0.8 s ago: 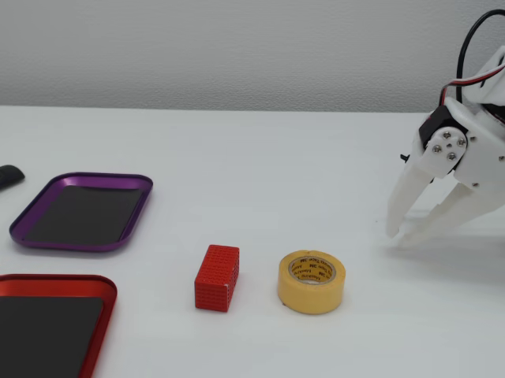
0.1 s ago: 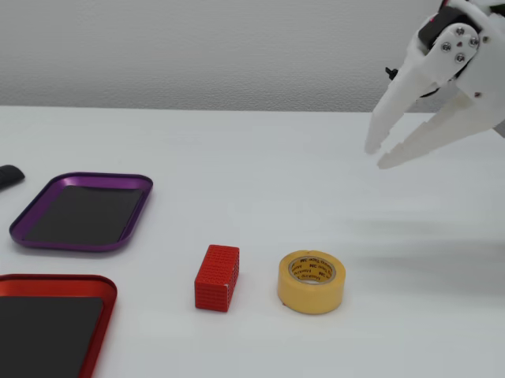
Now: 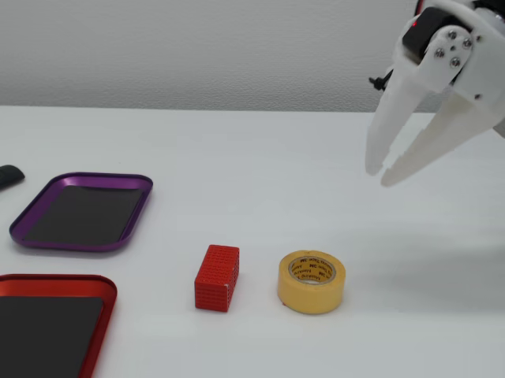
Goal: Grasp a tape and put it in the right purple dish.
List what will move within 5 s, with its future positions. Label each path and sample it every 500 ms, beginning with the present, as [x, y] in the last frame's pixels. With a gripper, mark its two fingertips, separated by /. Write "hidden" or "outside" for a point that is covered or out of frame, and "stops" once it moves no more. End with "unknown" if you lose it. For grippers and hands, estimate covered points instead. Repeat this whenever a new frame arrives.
yellow tape roll: [312, 282] [312, 282] [312, 282] [314, 283] [313, 268] [262, 187] [175, 106] [140, 120] [122, 140] [93, 184] [80, 202]
white robot gripper: [372, 173]/[383, 184] [329, 261]/[390, 259] [324, 273]/[380, 273] [323, 282]/[375, 285] [325, 271]/[361, 278] [276, 192]/[290, 212] [186, 115]/[196, 143] [150, 130]/[158, 154] [132, 149]/[142, 168] [119, 161]/[139, 179] [135, 137]/[174, 160]

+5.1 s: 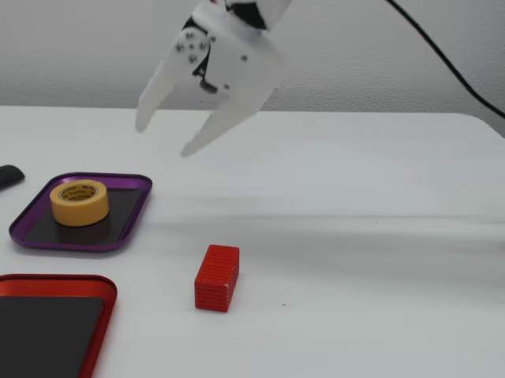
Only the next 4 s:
white robot gripper: [140, 131]/[182, 155] [262, 42]/[308, 87] [351, 121]/[384, 161] [368, 230]/[403, 252] [380, 237]/[403, 254] [392, 245]/[403, 255] [393, 242]/[401, 250] stops

